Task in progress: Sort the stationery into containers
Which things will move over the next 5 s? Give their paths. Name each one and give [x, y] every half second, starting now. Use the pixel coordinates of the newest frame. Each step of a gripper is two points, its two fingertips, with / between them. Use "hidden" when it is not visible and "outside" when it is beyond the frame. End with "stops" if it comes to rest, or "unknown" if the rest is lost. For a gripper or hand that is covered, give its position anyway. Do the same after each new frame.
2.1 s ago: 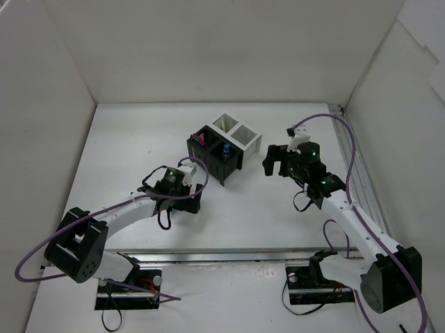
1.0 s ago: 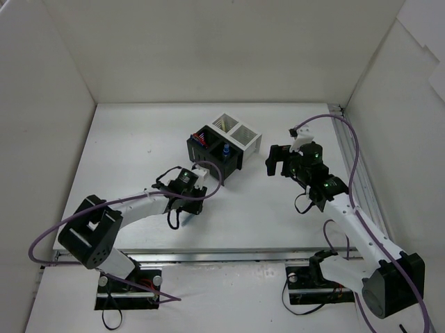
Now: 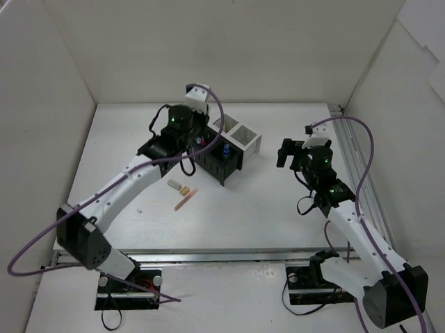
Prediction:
orange highlighter: [186, 200] [186, 200] [186, 200] [186, 200] [186, 200] hidden [186, 200] hidden [196, 200] hidden [223, 103]
robot's left gripper: [206, 117]/[206, 117] [230, 95]/[231, 95] [228, 109]/[231, 110] [218, 95]/[240, 102] [181, 160]/[203, 168] [172, 202]/[192, 206] [183, 195]/[196, 198] [193, 201]/[197, 202] [197, 194]/[197, 195] [198, 128]/[198, 128] [226, 97]/[226, 97]
robot's right gripper: [279, 151]/[304, 151] [286, 145]/[311, 146] [288, 145]/[313, 147] [285, 146]/[310, 147] [272, 157]/[295, 159] [272, 161]/[295, 164] [274, 160]/[297, 163] [278, 160]/[302, 163] [279, 162]/[303, 165] [285, 155]/[309, 159] [298, 150]/[324, 156]

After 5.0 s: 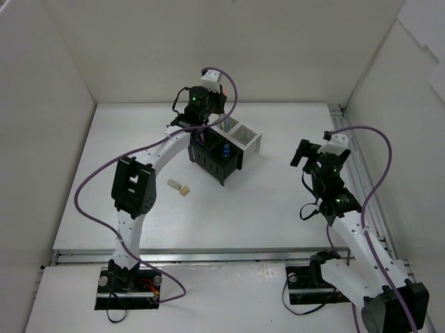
orange highlighter: [223, 103] [227, 114] hidden [225, 121] stops
robot's left gripper: [225, 97]/[225, 97] [227, 111]/[228, 111] [221, 110]/[234, 111] [179, 115]/[205, 115] [134, 196]/[158, 186] [120, 211]/[143, 196] [119, 212]/[142, 196] [125, 206]/[148, 192] [134, 187]/[156, 174] [148, 181]/[170, 171] [158, 181]/[179, 171]
robot's right gripper: [298, 150]/[323, 156] [299, 150]/[324, 156] [292, 151]/[316, 154] [248, 170]/[269, 157] [191, 209]/[202, 189] [179, 201]/[194, 185] [180, 193]/[183, 190] [195, 170]/[200, 166] [245, 131]/[250, 129] [233, 142]/[250, 135] [243, 139]/[267, 133]

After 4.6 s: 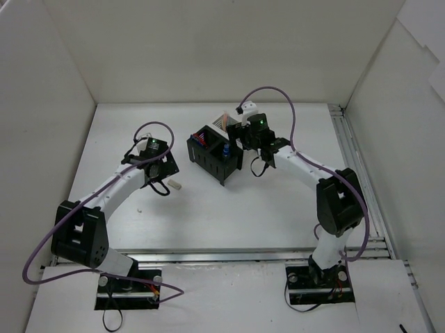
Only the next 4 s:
grey-white eraser: [174, 185] [174, 185] [174, 184] [174, 184] hidden [243, 114] hidden hidden hidden
robot's left gripper: [150, 181]/[172, 172] [161, 182]/[181, 172] [168, 187]/[178, 180] [171, 176]/[172, 175] [219, 110]/[221, 110] [249, 120]/[250, 120] [240, 120]/[254, 124] [173, 140]/[199, 141] [126, 188]/[152, 178]
robot's right gripper: [232, 141]/[253, 134] [250, 139]/[274, 134] [265, 145]/[290, 143] [272, 145]/[297, 145] [286, 150]/[312, 153] [293, 151]/[319, 156] [296, 150]/[322, 156] [299, 156]/[325, 163] [299, 160]/[324, 168]

